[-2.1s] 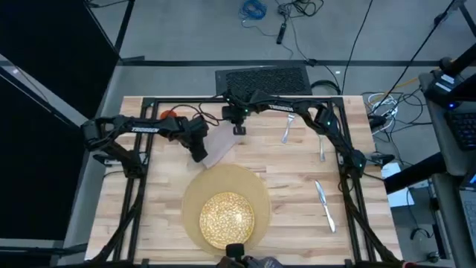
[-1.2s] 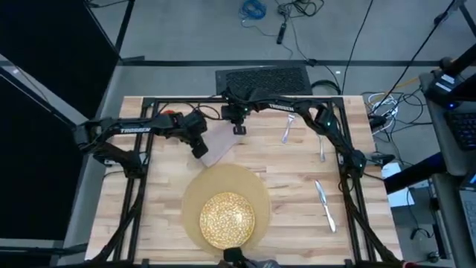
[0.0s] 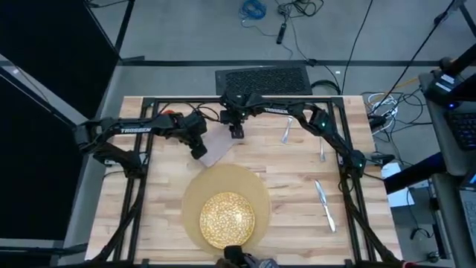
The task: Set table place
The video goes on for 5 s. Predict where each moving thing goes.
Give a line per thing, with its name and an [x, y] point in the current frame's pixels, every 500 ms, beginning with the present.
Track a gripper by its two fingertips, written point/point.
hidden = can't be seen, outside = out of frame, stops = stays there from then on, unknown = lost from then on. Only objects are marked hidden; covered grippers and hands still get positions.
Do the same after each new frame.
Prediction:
pale pink cloth napkin: [216, 143] [216, 142] [216, 141] [216, 130] [212, 114] [213, 113] [215, 115] [219, 122] [224, 130] [228, 138] [229, 138]
left gripper: [195, 146]/[197, 144] [195, 146]/[197, 144] [195, 145]/[197, 144] [195, 136]/[197, 135] [189, 117]/[191, 115] [187, 111]/[190, 109] [187, 109]/[190, 108] [191, 117]/[193, 116] [195, 128]/[197, 126] [199, 138]/[201, 137] [200, 139]/[202, 138]
right gripper: [231, 130]/[237, 130] [232, 128]/[234, 128] [232, 127]/[234, 127] [236, 110]/[238, 110] [232, 92]/[235, 92] [233, 92]/[236, 92] [236, 97]/[238, 97] [239, 107]/[242, 108] [243, 120]/[245, 120] [246, 132]/[248, 132] [245, 122]/[251, 124]

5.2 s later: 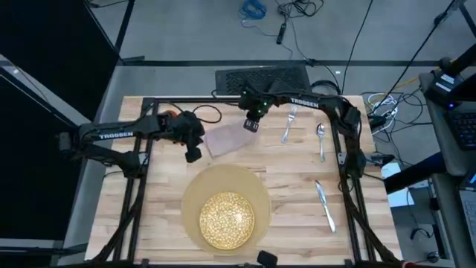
pale pink cloth napkin: [230, 138] [231, 138] [231, 138] [231, 138] [228, 136] [212, 137] [212, 137] [212, 137] [212, 137] [211, 138] [208, 139]
left gripper: [200, 139]/[202, 138] [199, 142]/[204, 137] [203, 143]/[212, 136] [217, 138]/[228, 135] [222, 138]/[226, 136] [210, 138]/[213, 136] [209, 121]/[216, 117] [211, 117]/[219, 111] [213, 120]/[222, 114] [213, 122]/[221, 117] [210, 125]/[216, 121]
right gripper: [245, 118]/[251, 121] [246, 116]/[258, 120] [254, 114]/[266, 118] [261, 109]/[273, 114] [267, 96]/[278, 102] stops

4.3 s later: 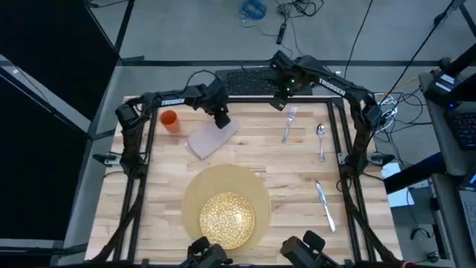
pale pink cloth napkin: [212, 137] [209, 138] [207, 140] [204, 141] [203, 141] [202, 142] [202, 142] [202, 142] [202, 142] [202, 143] [199, 147]
left gripper: [214, 121]/[223, 115] [211, 124]/[218, 119] [208, 127]/[214, 123] [206, 129]/[210, 126] [205, 127]/[211, 124] [203, 126]/[212, 122] [200, 130]/[210, 125] [195, 135]/[207, 129] [192, 140]/[205, 135] [193, 148]/[204, 146] [196, 154]/[199, 152]
right gripper: [270, 95]/[281, 101] [270, 95]/[281, 101] [270, 94]/[281, 100] [270, 94]/[281, 100] [270, 94]/[281, 100] [270, 94]/[281, 100] [270, 94]/[281, 100] [270, 95]/[282, 101] [271, 98]/[282, 104] [271, 109]/[282, 115] [273, 112]/[284, 118]

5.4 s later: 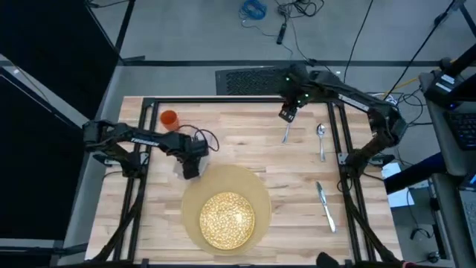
pale pink cloth napkin: [193, 155] [186, 171] [177, 194] [174, 222] [169, 221] [164, 220] stops
left gripper: [191, 162]/[194, 160] [185, 178]/[188, 176] [177, 200]/[180, 199] [172, 225]/[175, 223] [167, 225]/[172, 223] [161, 225]/[168, 223] [171, 209]/[176, 205] [202, 169]/[200, 162] [234, 140]/[232, 133] [267, 119]/[270, 112] [276, 129]/[284, 120]
right gripper: [280, 104]/[292, 110] [289, 103]/[300, 109] [290, 103]/[301, 109] [290, 103]/[301, 109] [289, 103]/[301, 109] [289, 103]/[300, 109] [288, 103]/[300, 109] [288, 102]/[299, 108] [299, 109]/[309, 116] [317, 121]/[325, 130] [313, 127]/[321, 137]

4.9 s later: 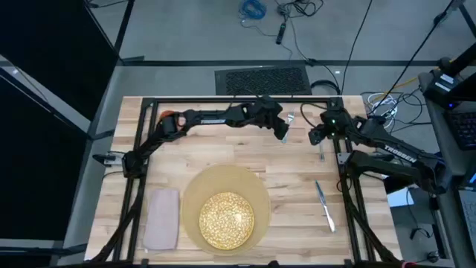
silver fork: [289, 125] [289, 125] [289, 125] [289, 125] [287, 128] [285, 132] [267, 141] [260, 145] stops
left gripper: [276, 129]/[283, 120] [277, 131]/[286, 122] [280, 138]/[289, 132] [281, 136]/[289, 131] [283, 136]/[286, 134] [280, 137]/[283, 135] [267, 140]/[270, 138] [260, 143]/[266, 139] [259, 143]/[268, 139] [260, 143]/[266, 140] [258, 144]/[261, 142]

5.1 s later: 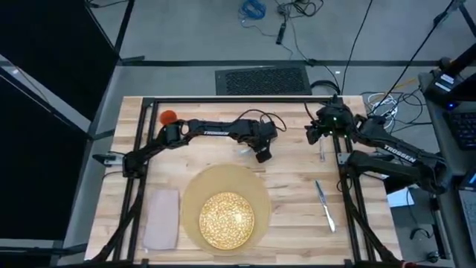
silver fork: [257, 144] [241, 141] [218, 151] [191, 171] [168, 191] [166, 205] [164, 211] stops
left gripper: [257, 144]/[260, 142] [243, 141]/[245, 138] [220, 151]/[222, 149] [191, 169]/[194, 169] [167, 188]/[170, 189] [165, 202]/[168, 203] [164, 209]/[167, 210] [164, 211]/[167, 212] [162, 211]/[170, 213] stops
right gripper: [310, 127]/[317, 138] [310, 127]/[317, 138] [308, 129]/[312, 139] [304, 131]/[304, 139] [300, 133]/[297, 139] [300, 135]/[297, 141] [300, 141]/[296, 147] [298, 149]/[295, 155] stops

